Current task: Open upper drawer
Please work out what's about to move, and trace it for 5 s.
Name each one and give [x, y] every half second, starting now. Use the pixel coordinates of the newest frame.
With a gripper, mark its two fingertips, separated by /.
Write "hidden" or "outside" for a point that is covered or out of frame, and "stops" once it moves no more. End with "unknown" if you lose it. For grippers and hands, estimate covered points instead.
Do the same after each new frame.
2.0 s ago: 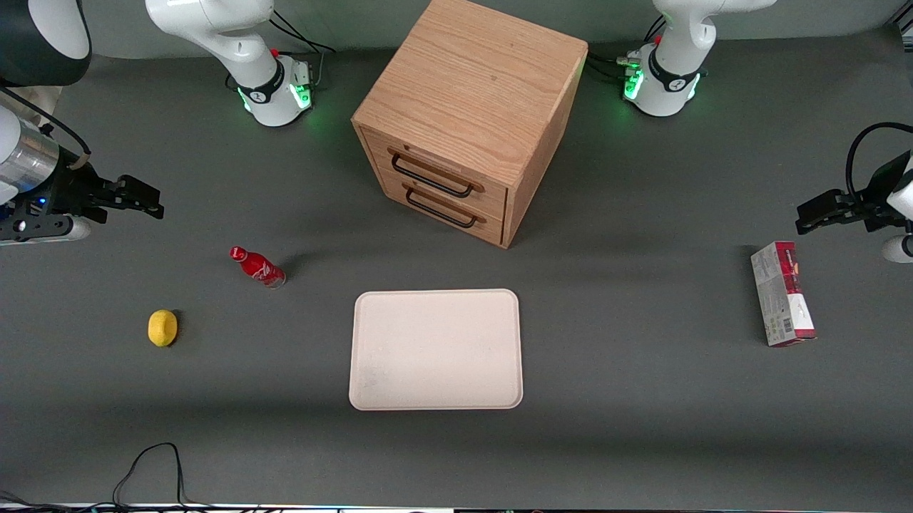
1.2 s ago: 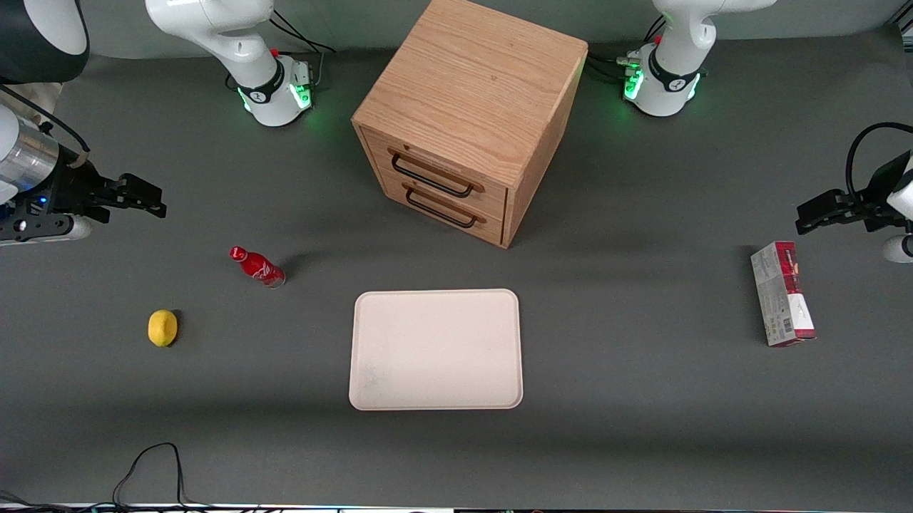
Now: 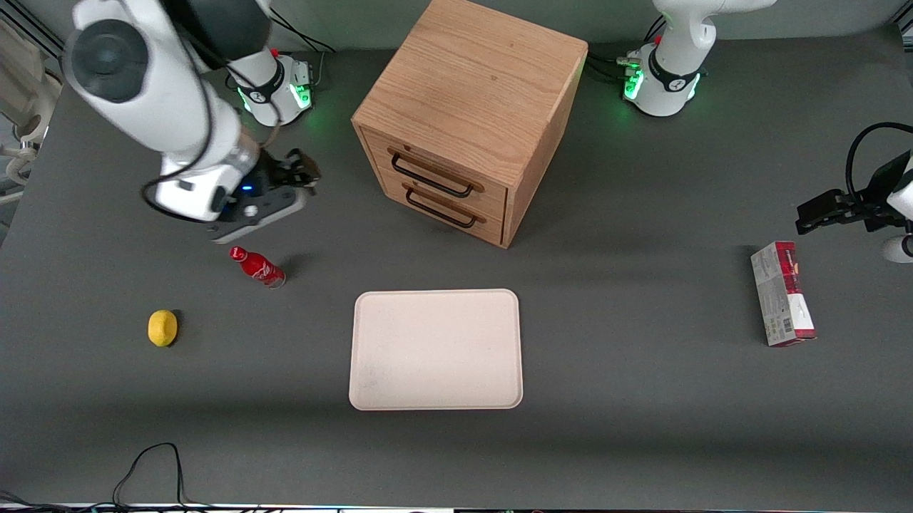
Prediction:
gripper: [264, 214]/[313, 191] [328, 217]/[372, 190] [357, 223]/[391, 186] [383, 222]/[413, 184] [397, 222]/[423, 182] [406, 220]/[430, 180] [406, 219]/[429, 180] [409, 214]/[431, 175] [410, 216]/[431, 177] [413, 222]/[432, 182] [401, 237]/[421, 197]

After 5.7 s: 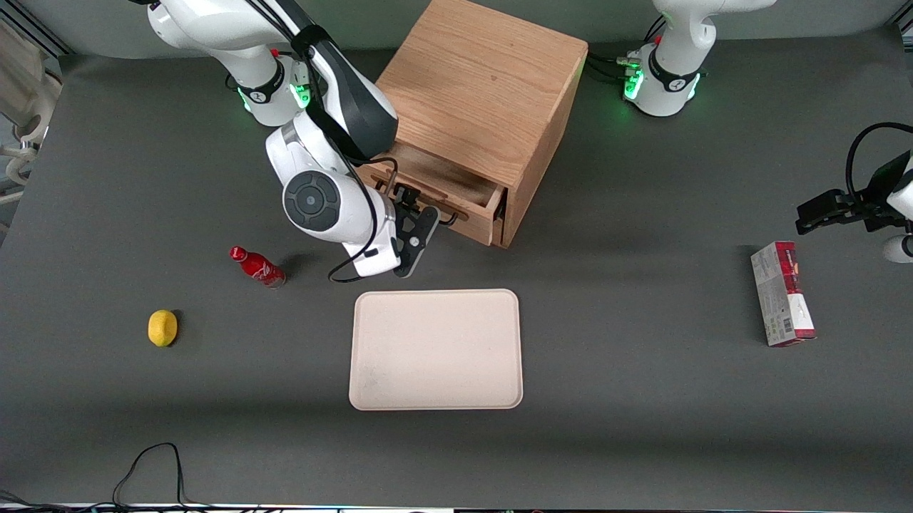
wooden upper drawer with black handle: [448, 148] [446, 151] [441, 162] [436, 171] [431, 180] [429, 185] [425, 191] [420, 199] [415, 210] [411, 217] [409, 220]
gripper: [394, 248]/[414, 208] [393, 251]/[413, 211] [389, 262]/[410, 223] [383, 270]/[405, 231] [371, 280]/[394, 242] [371, 287]/[394, 248] [371, 296]/[395, 257] [367, 307]/[391, 268] [358, 319]/[383, 280] [354, 328]/[379, 289] [354, 331]/[379, 291]

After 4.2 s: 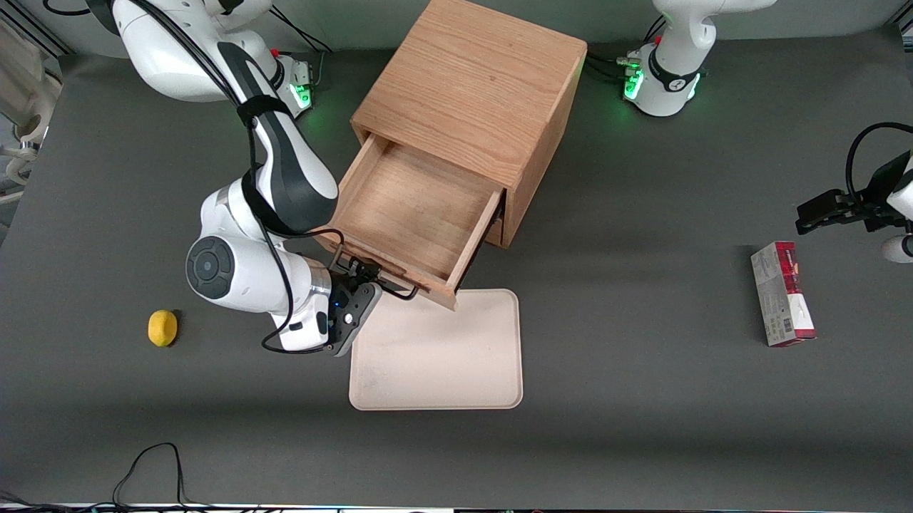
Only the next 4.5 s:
gripper: [356, 323]/[381, 284] [354, 329]/[379, 290] [353, 335]/[379, 295] [344, 344]/[371, 303] [329, 353]/[359, 311] [286, 322]/[317, 280] [186, 269]/[225, 238] [139, 245]/[189, 233] [112, 238]/[163, 228] [116, 234]/[167, 222]

